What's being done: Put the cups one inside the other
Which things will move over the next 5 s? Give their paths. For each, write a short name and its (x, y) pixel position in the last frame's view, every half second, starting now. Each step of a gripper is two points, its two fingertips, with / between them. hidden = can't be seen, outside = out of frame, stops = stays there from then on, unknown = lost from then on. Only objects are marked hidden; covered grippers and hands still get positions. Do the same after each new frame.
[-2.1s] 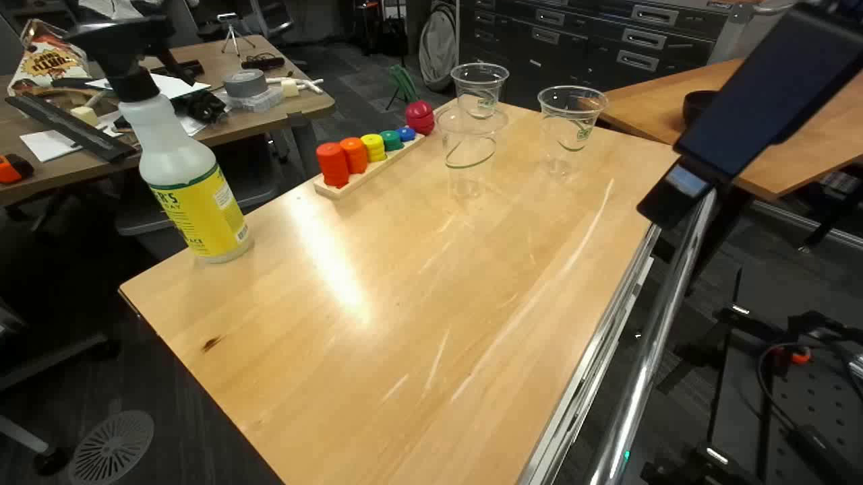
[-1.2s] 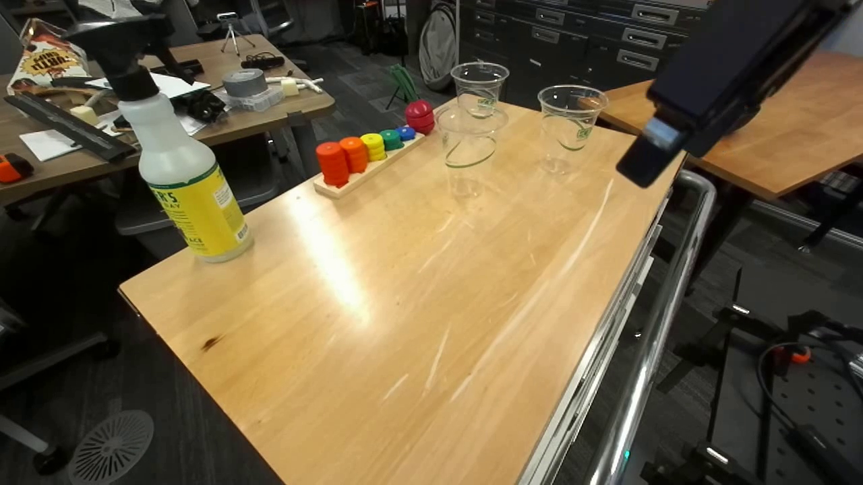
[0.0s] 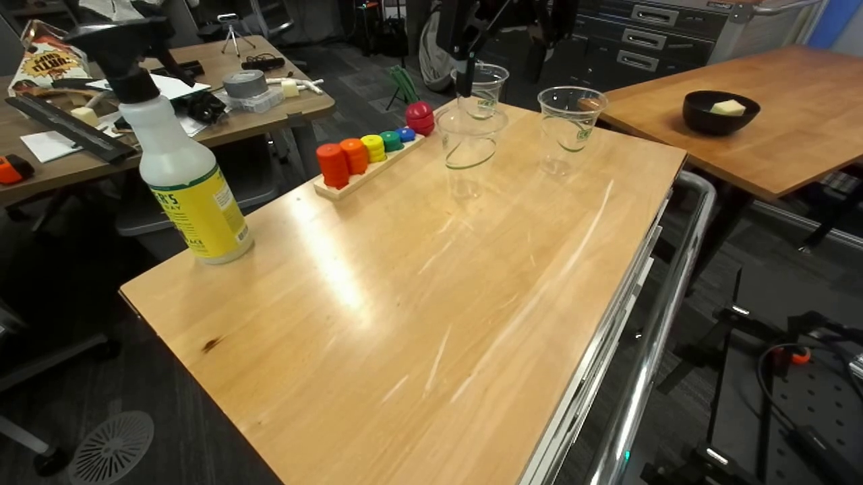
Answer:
clear plastic cup: (469, 150) (469, 150) (469, 150) (465, 148) (454, 138) (442, 83) (454, 68) (466, 53) (474, 55) (472, 96) (472, 98)
gripper: (527, 84)/(466, 96) (534, 93)/(475, 110) (527, 119)/(476, 136) (497, 123)/(478, 129) (480, 128)/(476, 129) (472, 64)/(468, 63) outside (518, 1)/outside (502, 48)/(498, 47) (509, 69)/(489, 66) (532, 59)/(483, 53)

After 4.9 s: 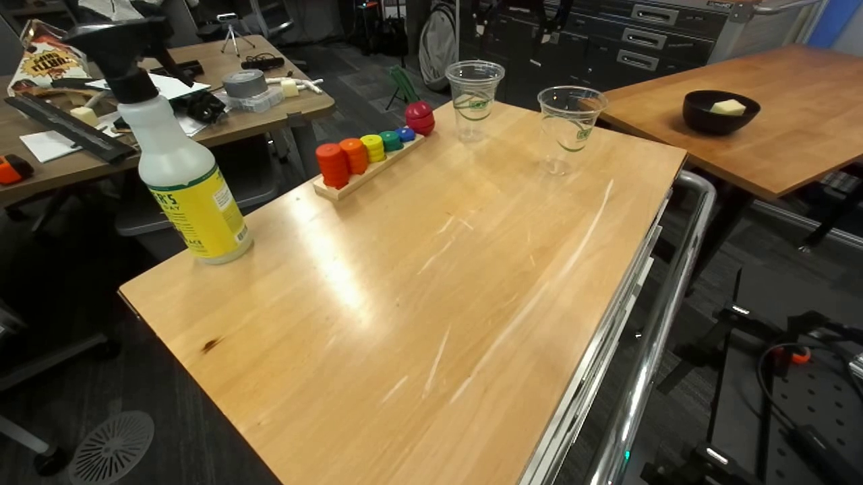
clear plastic cup: (472, 98) (472, 98) (467, 98) (457, 77) (464, 29) (558, 6) (627, 22) (620, 45) (597, 34) (584, 49) (574, 75)
clear plastic cup: (472, 102) (472, 102) (467, 102) (456, 82) (462, 35) (556, 11) (623, 29) (616, 52) (594, 41) (582, 57) (572, 82)
gripper: (530, 59)/(485, 54) (521, 63)/(470, 59) (497, 93)/(476, 93) (486, 101)/(482, 101) (476, 21)/(472, 20) outside (693, 12)/(687, 11) (657, 48)/(652, 48) (634, 31)/(629, 31) (616, 55)/(611, 55) (600, 88)/(595, 88)

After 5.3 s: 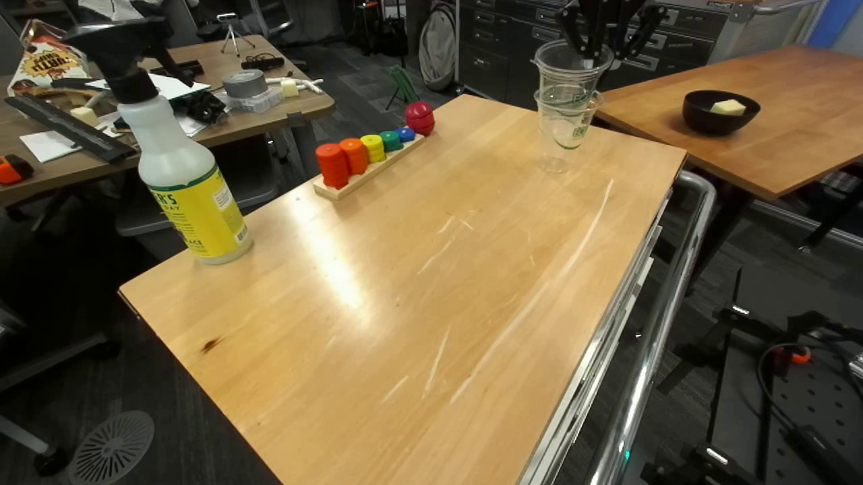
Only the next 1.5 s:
clear plastic cup: (568, 89) (571, 105) (573, 120) (573, 120)
clear plastic cup: (566, 96) (569, 111) (572, 124) (572, 124)
gripper: (597, 92)/(592, 92) (622, 80)/(580, 79) (651, 48)/(583, 44) outside

